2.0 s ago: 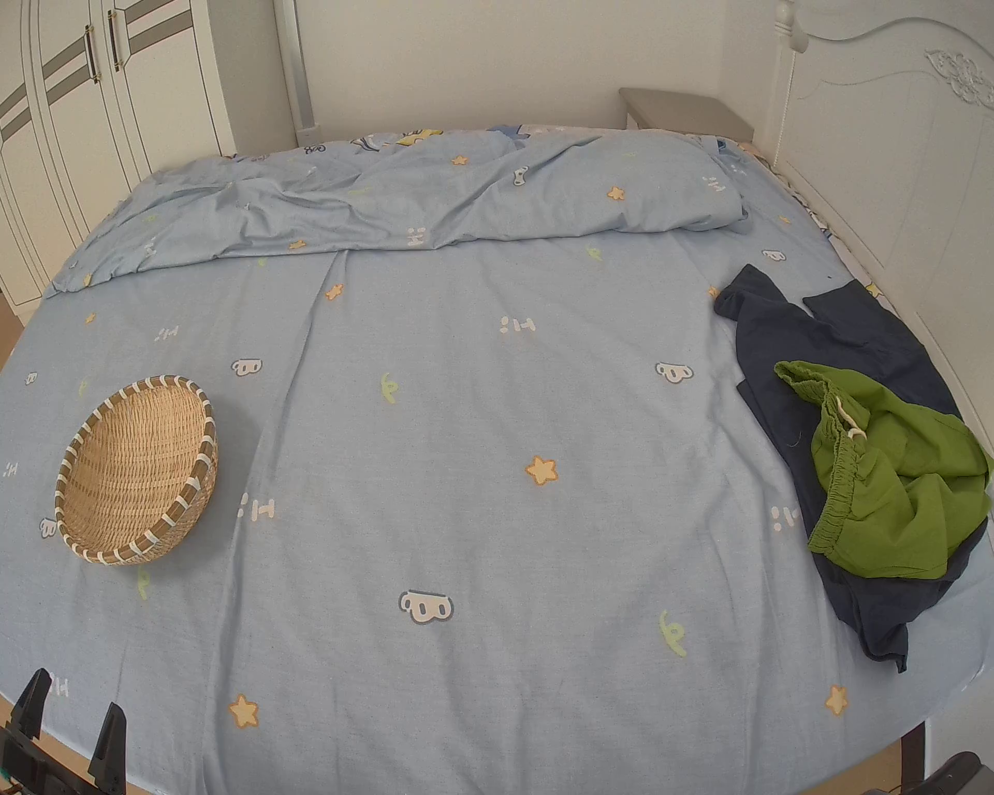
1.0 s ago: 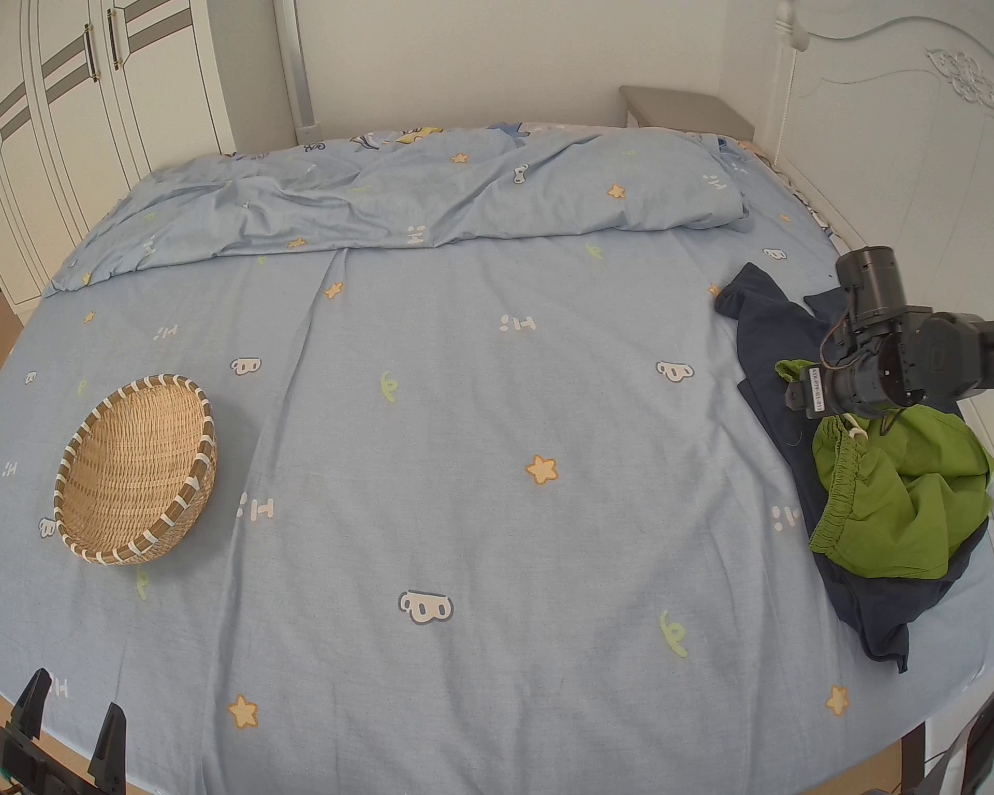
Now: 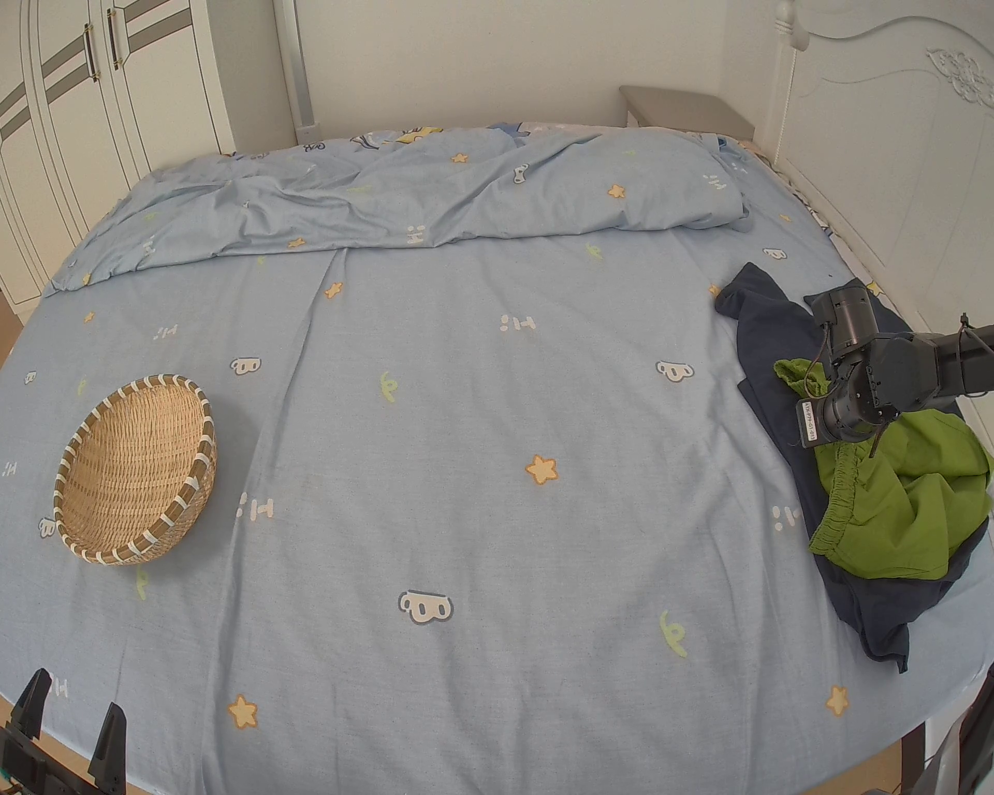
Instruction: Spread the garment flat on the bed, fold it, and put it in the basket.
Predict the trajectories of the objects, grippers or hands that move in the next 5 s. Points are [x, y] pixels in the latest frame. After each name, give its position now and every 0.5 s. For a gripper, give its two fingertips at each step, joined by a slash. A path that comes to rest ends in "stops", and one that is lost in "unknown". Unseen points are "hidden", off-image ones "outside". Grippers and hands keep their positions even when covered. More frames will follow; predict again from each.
green shorts: [892, 472] [895, 467] [873, 459] [799, 468] [695, 505] [612, 534] [592, 547] stops
robot's left gripper: [42, 666]/[111, 702] [42, 666]/[111, 702] [42, 666]/[111, 702] [42, 666]/[111, 702] [42, 666]/[111, 702] [42, 666]/[111, 702] [42, 666]/[111, 702] [43, 665]/[114, 705] [39, 661]/[111, 702] [11, 561]/[42, 610] [272, 627]/[318, 698]
robot's right gripper: [819, 429]/[826, 427] [837, 403]/[844, 402] [815, 374]/[823, 375] [701, 337]/[711, 341] [465, 419]/[478, 420] [411, 438]/[424, 440] [383, 472]/[489, 478] [499, 381]/[595, 412] [669, 408]/[728, 445] [720, 438]/[770, 464] [755, 435]/[797, 459]

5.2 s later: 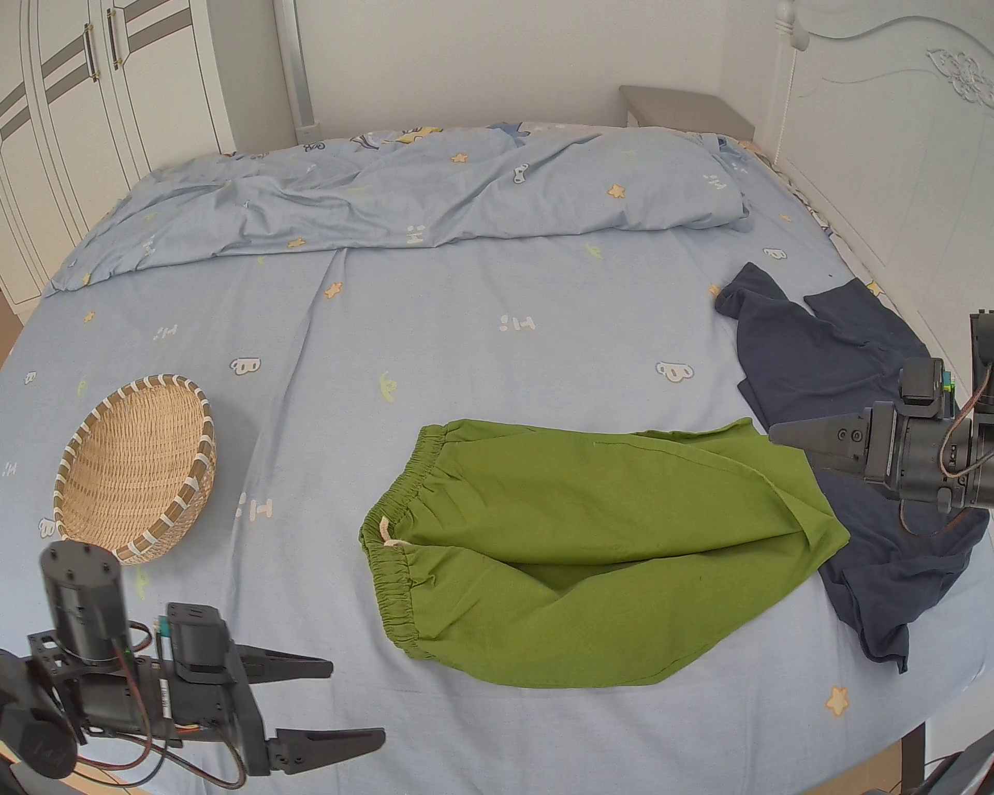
green shorts: [592, 547] [592, 547] [592, 547] [592, 547] [593, 545] [582, 570] [550, 601] [538, 612] [526, 622] stops
robot's left gripper: [325, 660]/[372, 728] [365, 658]/[407, 724] [388, 614]/[433, 674] [410, 606]/[454, 663] [434, 634]/[439, 639] [372, 670]/[372, 672] [313, 688]/[314, 686] [292, 728]/[295, 729] [279, 727]/[283, 729] stops
robot's right gripper: [766, 438]/[807, 459] [785, 438]/[823, 455] [803, 422]/[836, 440] [810, 420]/[841, 437] [809, 420]/[841, 437] [807, 426]/[836, 443] [797, 451]/[828, 468] [771, 540]/[809, 543] [776, 643]/[807, 646] [757, 671]/[785, 673] [746, 688]/[773, 693]

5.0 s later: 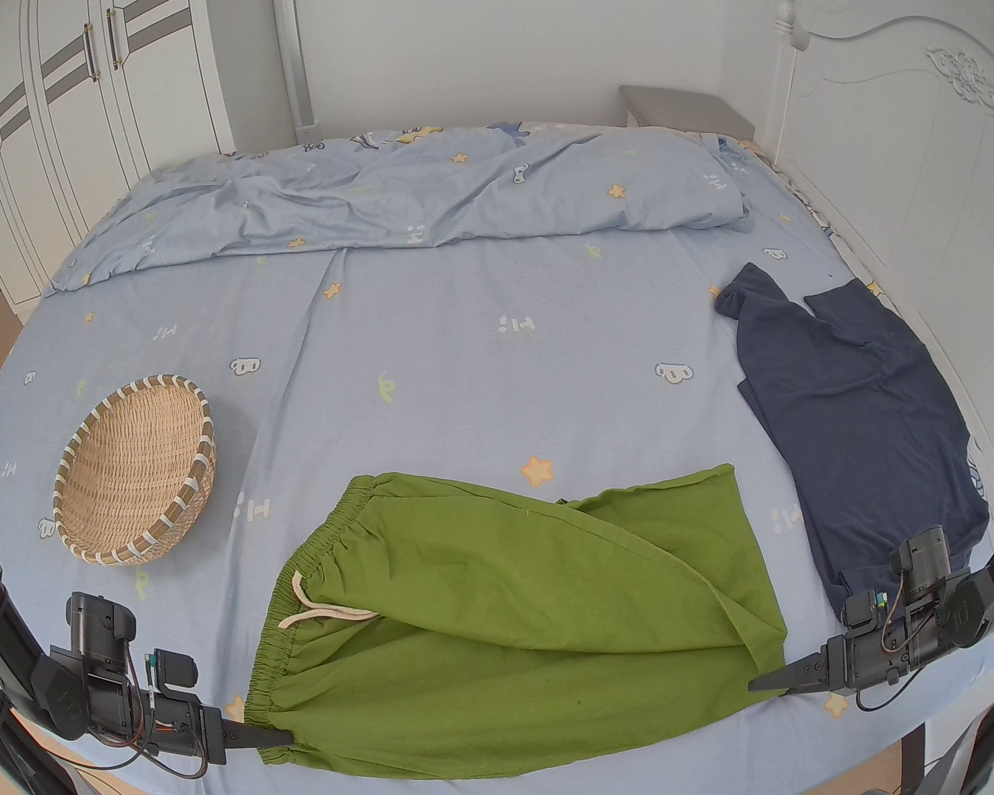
green shorts: [523, 624] [523, 624] [523, 624] [518, 633] [510, 649] stops
robot's left gripper: [281, 732]/[285, 733] [282, 732]/[285, 733] [281, 732]/[285, 733] [273, 732]/[277, 732] [266, 743]/[270, 744] [264, 750]/[275, 753] [251, 747]/[286, 756] [243, 738]/[279, 747] [234, 693]/[266, 679] [233, 517]/[293, 491] [309, 483]/[355, 445]
robot's right gripper: [746, 688]/[773, 693] [742, 678]/[765, 685] [756, 681]/[758, 682] [758, 699]/[759, 700] [753, 738]/[756, 737] [753, 742]/[756, 741] [760, 731]/[763, 730] [750, 737]/[778, 725] [762, 717]/[795, 701] [793, 634]/[836, 610] [764, 620]/[815, 577]

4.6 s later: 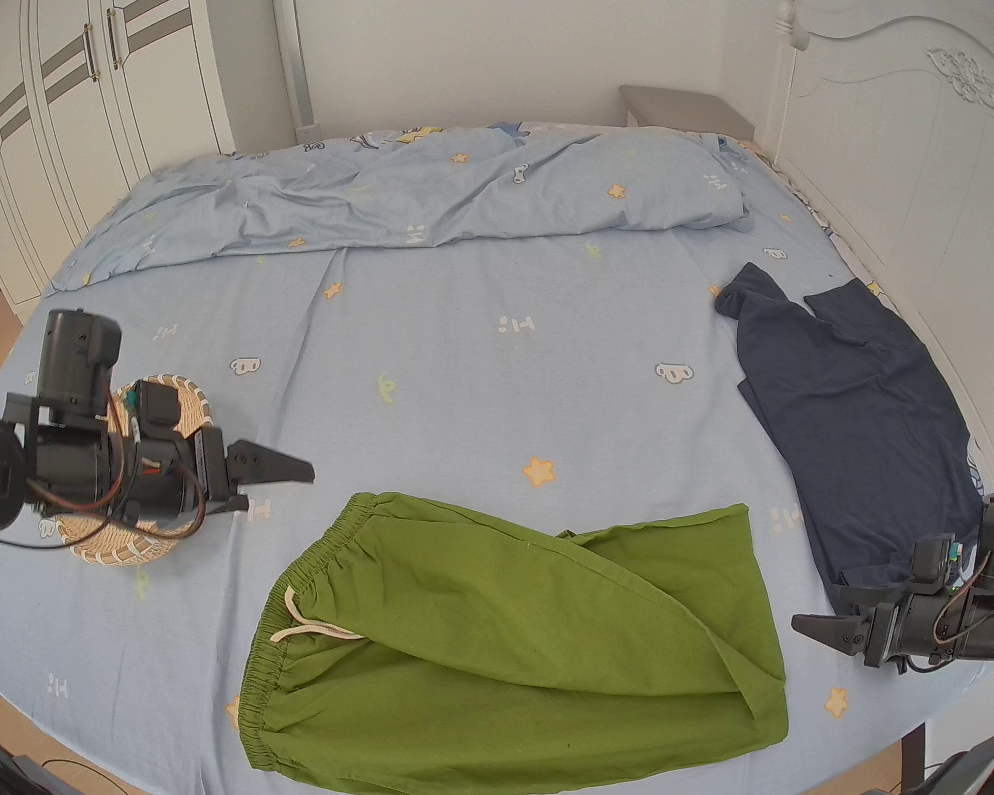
green shorts: [511, 652] [511, 652] [511, 652] [511, 652] [509, 647] [497, 624] stops
robot's left gripper: [243, 494]/[304, 465] [317, 481]/[360, 442] [329, 496]/[372, 461] [344, 511]/[378, 484] [360, 507]/[364, 504] [291, 438]/[294, 433] [295, 441]/[298, 436] stops
robot's right gripper: [789, 624]/[835, 596] [761, 622]/[812, 577] [752, 635]/[804, 585] [749, 641]/[801, 590] [750, 640]/[801, 589] [754, 630]/[806, 583] [762, 536]/[810, 516] [738, 530]/[779, 528] [722, 539]/[759, 535] [733, 548]/[735, 548] [742, 541]/[745, 540]

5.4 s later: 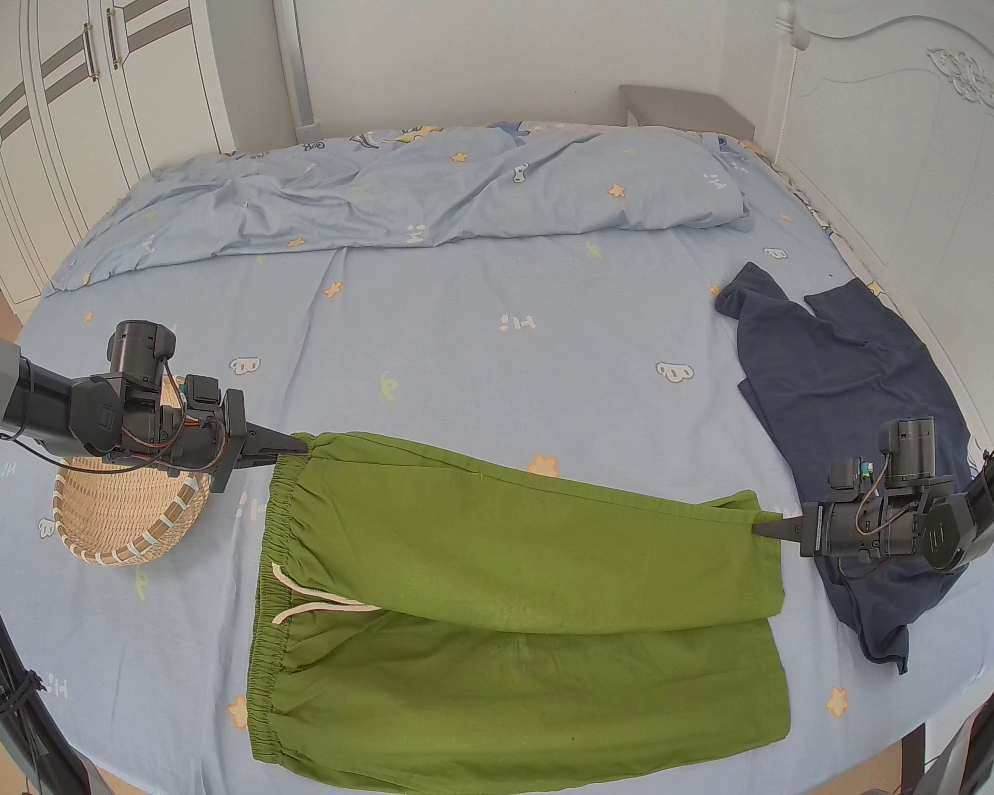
green shorts: [503, 621] [503, 623] [503, 623] [504, 622] [511, 609] [520, 577] [523, 553] [519, 539] [512, 529] [510, 531] [508, 539]
robot's left gripper: [295, 447]/[298, 443] [295, 448]/[298, 443] [296, 448]/[299, 444] [295, 448]/[298, 443] [281, 438]/[285, 434] [264, 411]/[268, 407] [257, 387]/[261, 384] [248, 367]/[252, 364] [257, 368]/[261, 366] [257, 370]/[261, 368] [258, 377]/[263, 374]
robot's right gripper: [752, 529]/[754, 529] [735, 531]/[771, 528] [738, 530]/[766, 528] [753, 528]/[755, 528] [781, 477]/[783, 477] [818, 389]/[820, 389] [800, 331]/[803, 332] [739, 290]/[742, 291] [710, 287]/[714, 288] [699, 285]/[702, 285] [691, 298]/[700, 299]

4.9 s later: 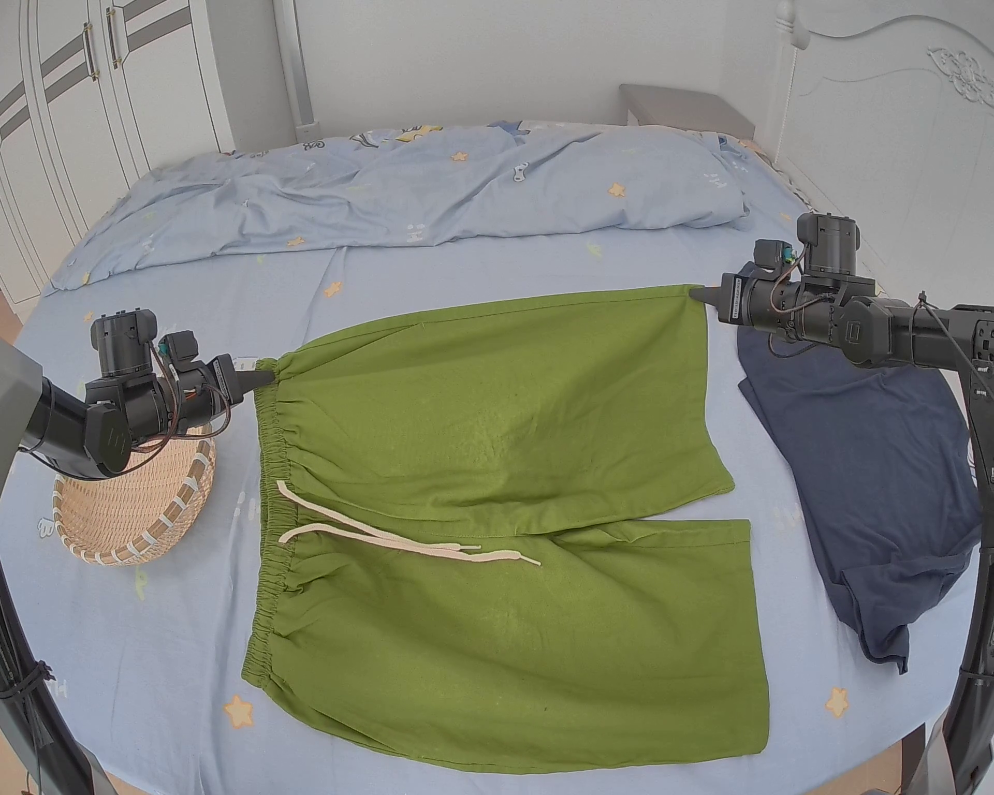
green shorts: [508, 534] [509, 557] [509, 557] [509, 557] [509, 557] [509, 557] [509, 557] [510, 558] [508, 563] stops
robot's left gripper: [258, 375]/[262, 373] [245, 383]/[286, 361] [243, 388]/[284, 355] [253, 556]/[286, 512] [263, 680]/[293, 648] [250, 697]/[285, 676] [253, 676]/[287, 656] [267, 668]/[272, 665] [264, 705]/[268, 705] [253, 710]/[257, 710] [253, 710]/[257, 710]
robot's right gripper: [694, 296]/[698, 296] [669, 301]/[716, 307] [697, 316]/[744, 333] [743, 488]/[784, 504] [774, 573]/[807, 577] [782, 571]/[814, 574] [781, 574]/[813, 576] [781, 575]/[813, 577] [770, 630]/[804, 625] [754, 749]/[790, 725] [729, 739]/[765, 718]

